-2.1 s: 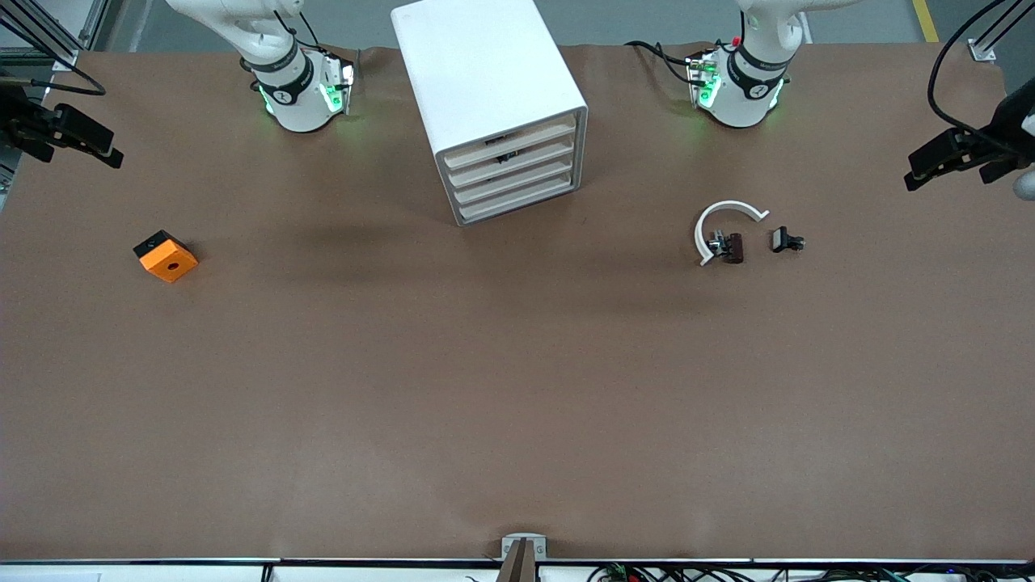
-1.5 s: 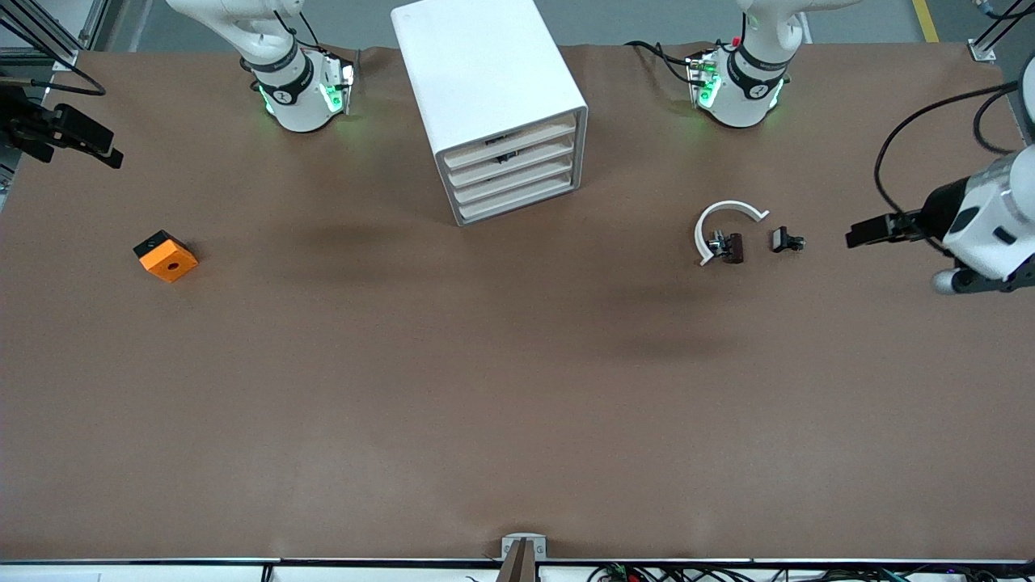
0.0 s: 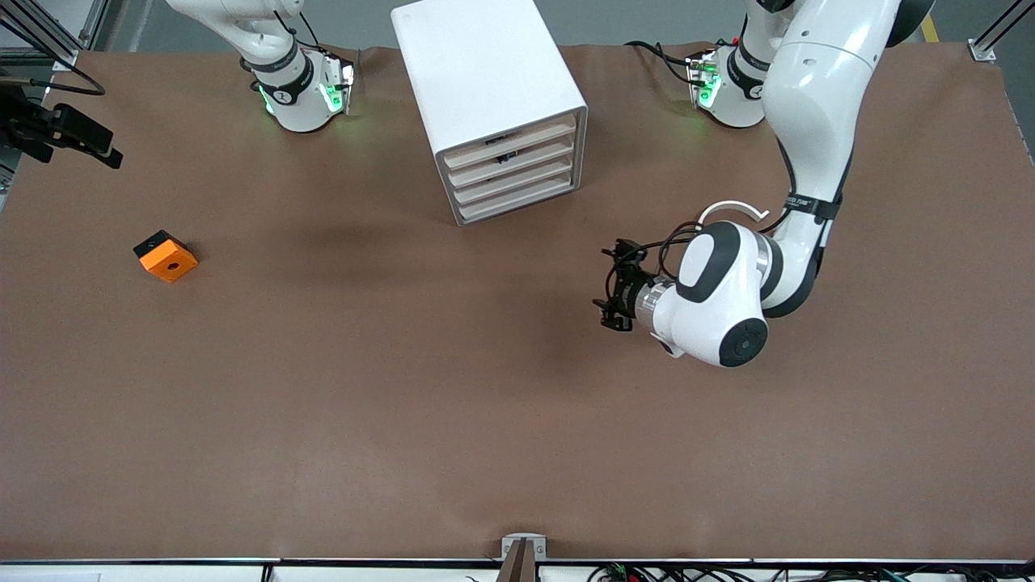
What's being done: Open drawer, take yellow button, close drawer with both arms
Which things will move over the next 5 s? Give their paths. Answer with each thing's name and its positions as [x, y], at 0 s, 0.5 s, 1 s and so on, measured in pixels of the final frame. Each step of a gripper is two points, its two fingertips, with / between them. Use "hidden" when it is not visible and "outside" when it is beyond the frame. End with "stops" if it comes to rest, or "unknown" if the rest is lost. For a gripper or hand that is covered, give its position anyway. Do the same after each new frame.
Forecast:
white drawer: [493, 94] [493, 94] [493, 94] [493, 94] [493, 94] [493, 94] [512, 145] [521, 168] stops
yellow button with black body: hidden hidden hidden hidden hidden hidden [522, 171] [528, 191] stops
robot's left gripper: [597, 299]/[605, 253] [538, 260]/[534, 221] [529, 211]/[525, 176] [519, 169]/[517, 146] [515, 149]/[514, 132] [516, 146]/[516, 140] [536, 186]/[535, 181] [556, 231]/[554, 212] [606, 291]/[601, 254] [663, 322]/[654, 285] [686, 327]/[678, 287]
robot's right gripper: [53, 157]/[117, 162] [52, 157]/[117, 162] [53, 157]/[117, 162] [54, 157]/[118, 162] [54, 157]/[119, 162] [60, 161]/[125, 166] [139, 184]/[201, 198] [249, 193]/[298, 225] [395, 161]/[433, 200] [458, 194]/[487, 235] [485, 188]/[517, 226]

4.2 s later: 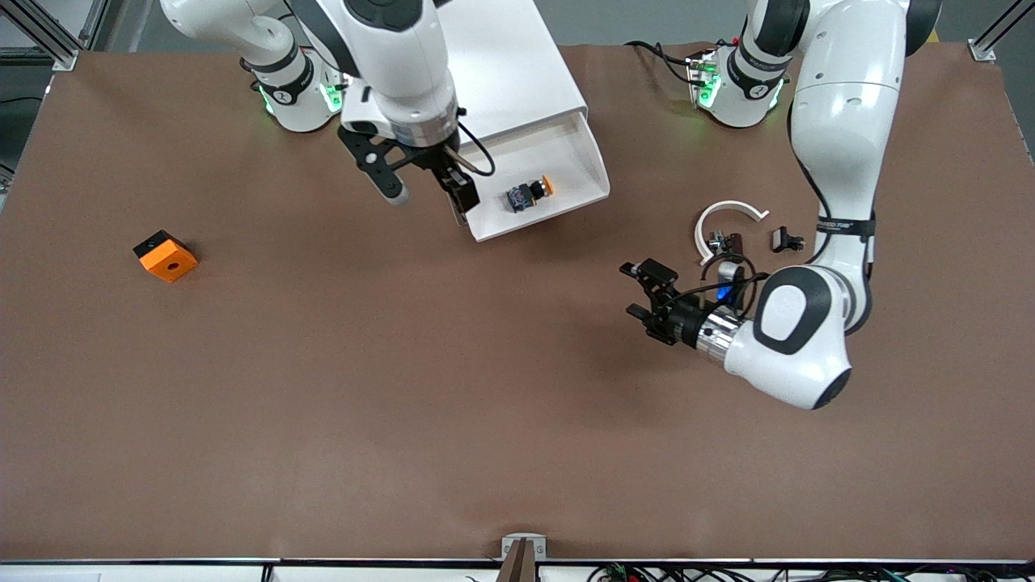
white drawer: [522, 171] [522, 171] [522, 171] [522, 171] [522, 171] [522, 171] [522, 171] [522, 171] [520, 167] [506, 132] [496, 104]
yellow button with black body: [529, 194] [529, 194] [529, 194] [529, 194] [529, 194] [529, 194] [515, 191] [386, 188] [251, 234] [224, 282] [227, 311]
robot's left gripper: [630, 307]/[624, 269] [673, 325]/[664, 288] [687, 327]/[679, 286] [684, 317]/[682, 272] [690, 306]/[710, 257] [689, 279]/[726, 241] [657, 269]/[697, 242] [619, 252]/[661, 233] [578, 219]/[623, 207] [546, 181]/[591, 175] [528, 154]/[572, 150]
robot's right gripper: [432, 168]/[465, 208] [469, 196]/[499, 235] [494, 180]/[526, 216] [498, 175]/[530, 210] [501, 181]/[528, 211] [509, 191]/[523, 206] [500, 188]/[513, 205] [369, 194]/[391, 207] [223, 250]/[248, 251] [195, 312]/[216, 310] [218, 325]/[238, 322]

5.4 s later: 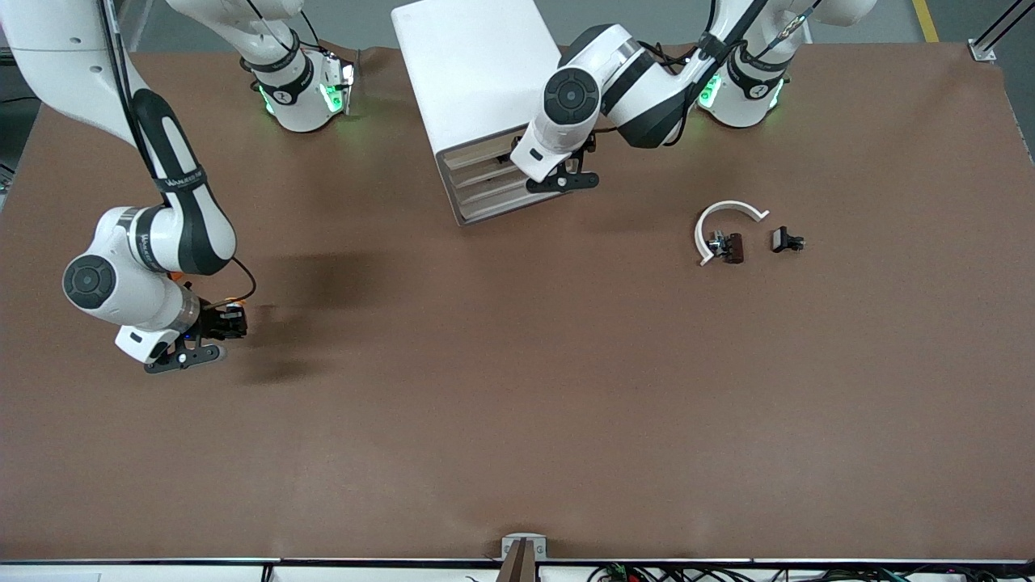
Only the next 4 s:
robot's left gripper: [527, 156]/[571, 152] [590, 237]/[636, 224] [721, 310]/[770, 294] [811, 302]/[875, 289] [882, 254]/[956, 249] [884, 197]/[957, 194] [876, 181]/[948, 178] [874, 188]/[945, 186] [880, 193]/[951, 190]
robot's right gripper: [220, 335]/[240, 330] [233, 333]/[251, 329] [223, 334]/[256, 326] [203, 321]/[246, 317] [152, 298]/[204, 294] [88, 258]/[150, 254] [46, 216]/[115, 216] [22, 205]/[93, 207] [20, 207]/[91, 209]

